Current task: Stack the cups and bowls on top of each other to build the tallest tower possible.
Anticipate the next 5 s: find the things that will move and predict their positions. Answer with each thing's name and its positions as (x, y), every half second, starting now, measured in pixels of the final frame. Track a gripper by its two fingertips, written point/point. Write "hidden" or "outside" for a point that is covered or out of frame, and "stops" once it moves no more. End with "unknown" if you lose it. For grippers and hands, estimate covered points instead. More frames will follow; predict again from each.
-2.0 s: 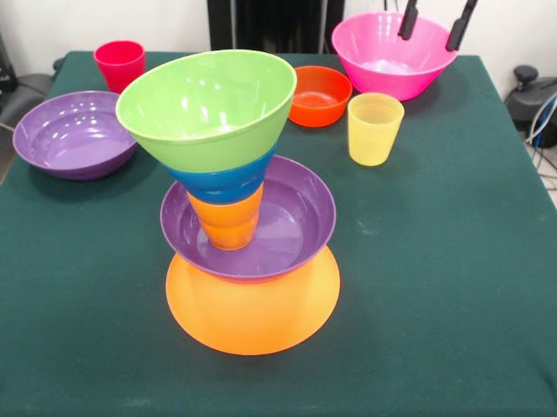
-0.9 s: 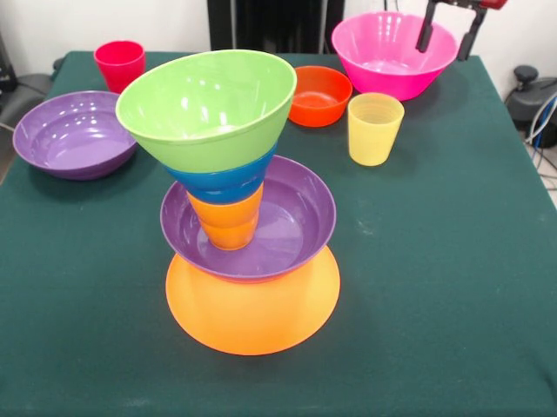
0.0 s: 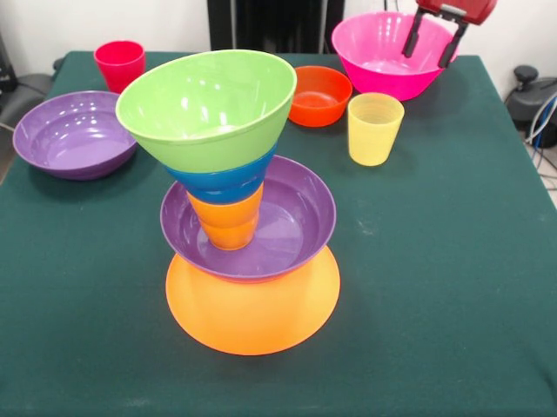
large pink bowl: (394, 56) (394, 56) (394, 56) (392, 55) (383, 53) (376, 49) (400, 16) (421, 7) (419, 3) hidden hidden
gripper: (441, 65)/(415, 57) (460, 69)/(433, 62) (462, 70)/(437, 61) (447, 73)/(424, 64) (435, 77)/(424, 72) (431, 57)/(431, 57) (458, 17)/(458, 17) outside outside outside outside

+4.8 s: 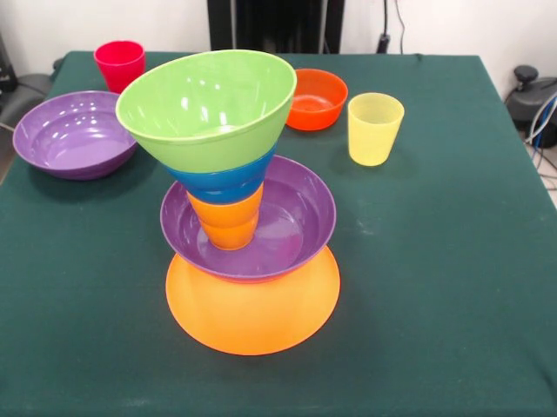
large pink bowl: hidden (384, 2) (375, 7) (365, 12) (338, 11) (261, 3) (207, 2) (214, 6) (220, 9) (190, 8) (182, 8)

